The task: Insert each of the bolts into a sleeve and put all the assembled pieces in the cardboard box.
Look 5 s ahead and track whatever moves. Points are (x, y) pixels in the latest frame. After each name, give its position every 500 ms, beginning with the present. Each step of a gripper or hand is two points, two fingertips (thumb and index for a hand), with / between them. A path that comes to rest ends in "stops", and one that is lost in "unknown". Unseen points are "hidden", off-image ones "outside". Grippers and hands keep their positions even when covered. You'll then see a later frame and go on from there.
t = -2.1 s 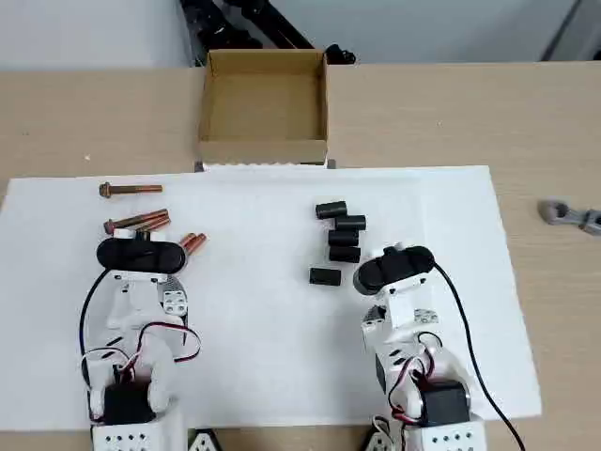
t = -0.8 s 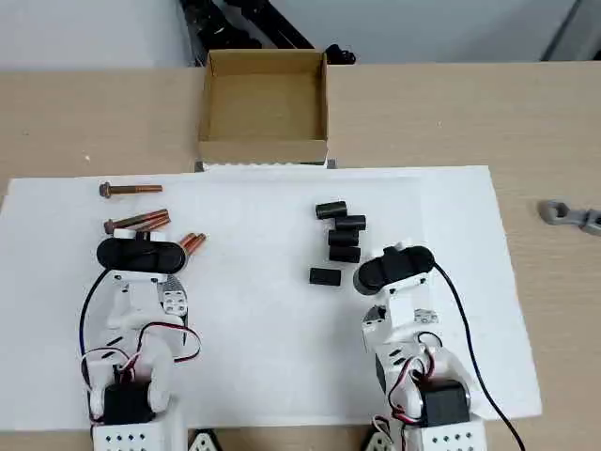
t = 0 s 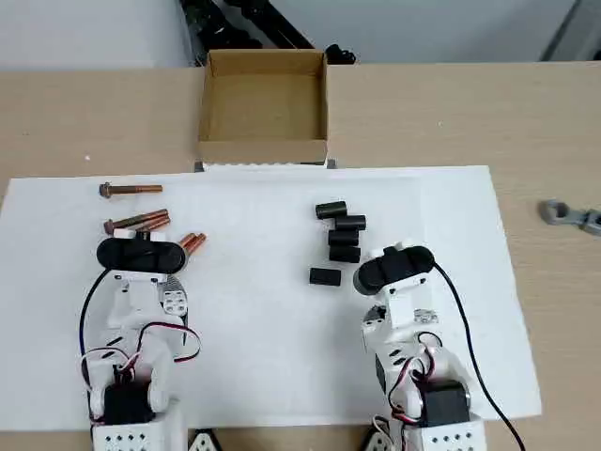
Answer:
left gripper: (155, 246)/(163, 247) (155, 246)/(163, 247) (155, 246)/(163, 247) (144, 248)/(153, 248) (131, 245)/(140, 245) (116, 222)/(126, 221) (111, 201)/(123, 193) (111, 201)/(124, 184) (112, 206)/(124, 185) (114, 208)/(123, 186) (116, 209)/(124, 187)
right gripper: (370, 281)/(378, 278) (370, 281)/(378, 278) (370, 281)/(378, 278) (375, 280)/(384, 277) (377, 264)/(386, 262) (361, 240)/(371, 237) (340, 230)/(351, 225) (333, 232)/(347, 223) stops

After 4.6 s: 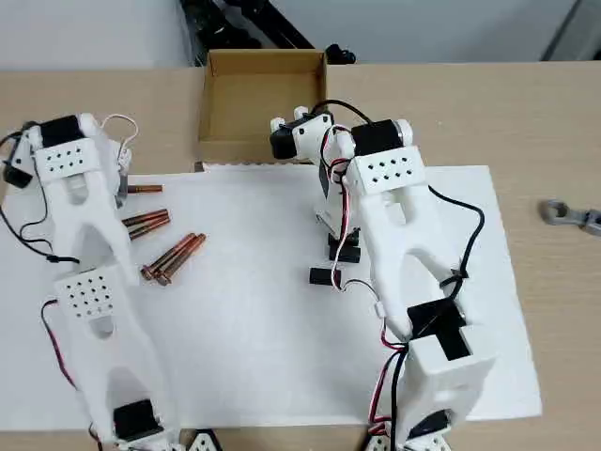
copper flange bolt: (131, 190) (131, 190) (131, 190) (131, 189) (132, 184) (133, 180) (161, 154) (180, 140) (161, 156) (138, 173) (138, 173)
left gripper: (115, 209)/(123, 186) (117, 209)/(125, 187) (119, 209)/(126, 187) (120, 208)/(128, 188) (119, 203)/(126, 183) (119, 198)/(125, 178) (121, 195)/(128, 174) (113, 198)/(121, 174) (112, 206)/(131, 181) (113, 210)/(140, 183) (115, 190)/(131, 164)
right gripper: (332, 234)/(348, 224) (332, 234)/(348, 224) (332, 234)/(348, 224) (332, 234)/(349, 224) (333, 237)/(350, 227) (334, 239)/(352, 230) (334, 241)/(352, 231) (334, 241)/(352, 231) (340, 238)/(358, 229) (346, 236)/(365, 227) (347, 236)/(365, 227)

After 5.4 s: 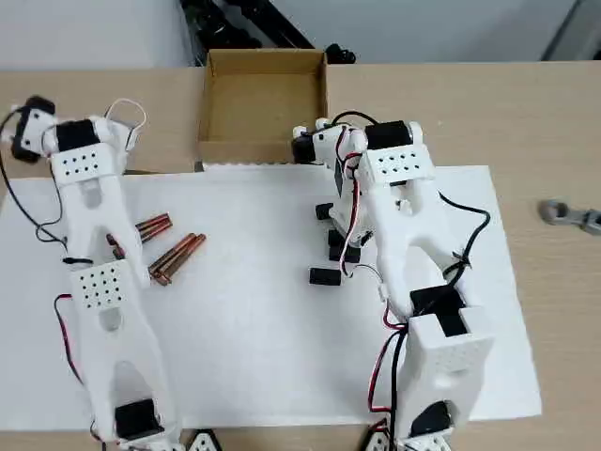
copper flange bolt: (138, 228) (138, 228) (138, 226) (137, 223) (136, 219) (134, 217) (133, 228) (132, 233) (117, 207) (128, 240) (163, 260)
left gripper: (116, 185)/(128, 161) (116, 192)/(136, 167) (113, 202)/(142, 178) (113, 211)/(142, 195) (113, 220)/(142, 213) (117, 217)/(140, 231) (119, 225)/(135, 246) (122, 229)/(132, 247) (106, 207)/(113, 221) (114, 239)/(122, 253) (153, 255)/(156, 270)
right gripper: (347, 236)/(365, 227) (347, 236)/(365, 227) (349, 235)/(367, 227) (354, 234)/(372, 226) (359, 233)/(377, 226) stops

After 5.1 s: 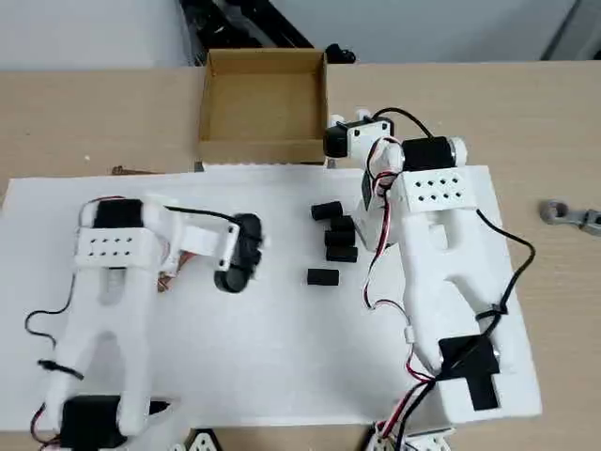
copper flange bolt: (171, 262) (197, 265) (200, 266) (200, 266) (200, 266) (202, 265) (200, 263) (195, 259) (189, 255) (171, 237) (125, 213)
left gripper: (161, 256)/(163, 272) (177, 260)/(177, 279) (186, 257)/(192, 284) (173, 252)/(195, 260) (164, 247)/(194, 241) (169, 262)/(201, 244) (172, 266)/(202, 244) (172, 254)/(196, 238) (172, 242)/(190, 232) (157, 219)/(171, 213) (108, 196)/(123, 191)
right gripper: (361, 229)/(379, 225) (361, 229)/(379, 225) (361, 229)/(379, 225) (361, 229)/(379, 225) (361, 229)/(379, 225) (361, 229)/(379, 225) (361, 229)/(380, 225) (361, 230)/(380, 225) (362, 231)/(381, 226) (356, 232)/(375, 227) (342, 233)/(360, 226)

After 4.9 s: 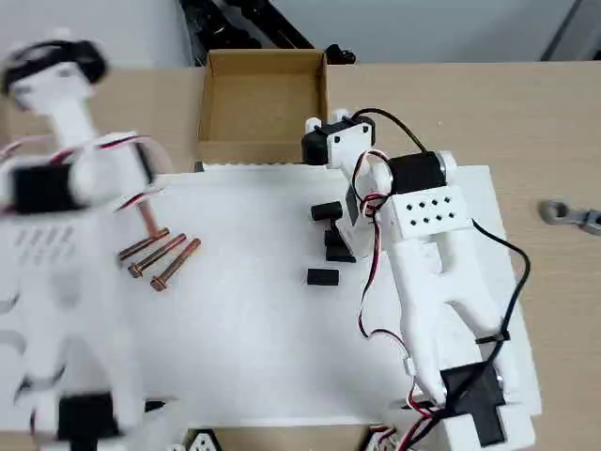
copper flange bolt: (143, 205) (54, 247) (45, 256) (44, 264) (51, 272) (53, 279) stops
black cylindrical sleeve: (323, 277) (323, 277) (323, 277) (323, 277) (323, 278) (323, 280) (323, 281) (323, 283) (323, 283) (319, 303) (317, 316)
left gripper: (127, 187)/(142, 183) (34, 231)/(50, 222) (23, 244)/(42, 233) (20, 253)/(42, 242) (28, 260)/(49, 249) (30, 268)/(52, 257) stops
right gripper: (344, 234)/(362, 227) (337, 228)/(355, 221) (316, 248)/(333, 235) (316, 267)/(332, 250) (322, 283)/(335, 265) (323, 287)/(333, 269) (321, 288)/(331, 271) (320, 290)/(330, 273) (319, 290)/(329, 273) (312, 312)/(323, 295) (307, 321)/(322, 306)
human hand: outside outside outside outside outside outside outside outside (148, 124)/(134, 120) (137, 162)/(120, 160) (122, 162)/(105, 157)

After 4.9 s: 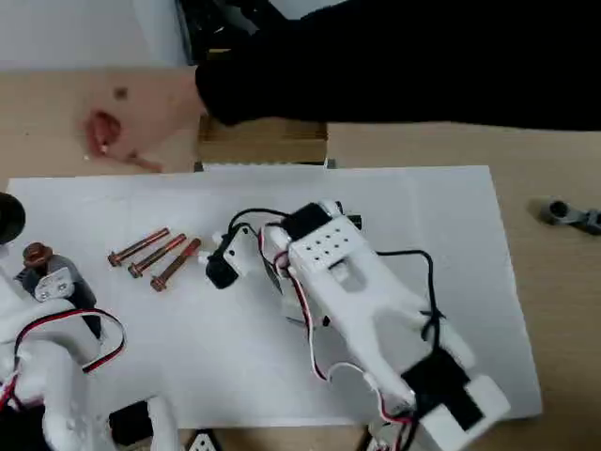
copper flange bolt: (132, 160) (192, 259) (232, 259) (232, 259) (232, 259) (232, 259) (232, 259) hidden hidden hidden hidden
copper flange bolt: (53, 279) (50, 274) (52, 254) (54, 235) (97, 183) (180, 154) (235, 164) (258, 182) (285, 187) (285, 190) (281, 193)
black cylindrical sleeve: (317, 316) hidden hidden hidden (277, 195) (302, 216) (302, 225) (300, 231) (298, 235) (290, 243) (289, 243)
left gripper: (30, 268)/(52, 257) (27, 262)/(49, 252) (29, 241)/(51, 231) (31, 221)/(53, 211) (76, 167)/(97, 161) (162, 138)/(185, 137) (216, 147)/(241, 151) (239, 164)/(263, 171) (271, 167)/(293, 173) (270, 169)/(293, 175) (263, 171)/(286, 178)
right gripper: (308, 323)/(322, 307) (305, 314)/(321, 299) (309, 304)/(325, 289) (295, 276)/(313, 262) (264, 202)/(287, 189) (289, 221)/(313, 208) (290, 229)/(313, 215) (287, 235)/(311, 221) (286, 240)/(308, 224) (279, 251)/(298, 226) (278, 251)/(297, 226)
human hand: (112, 156)/(96, 152) (161, 188)/(140, 176) (270, 209)/(255, 195) outside outside outside outside outside outside outside outside

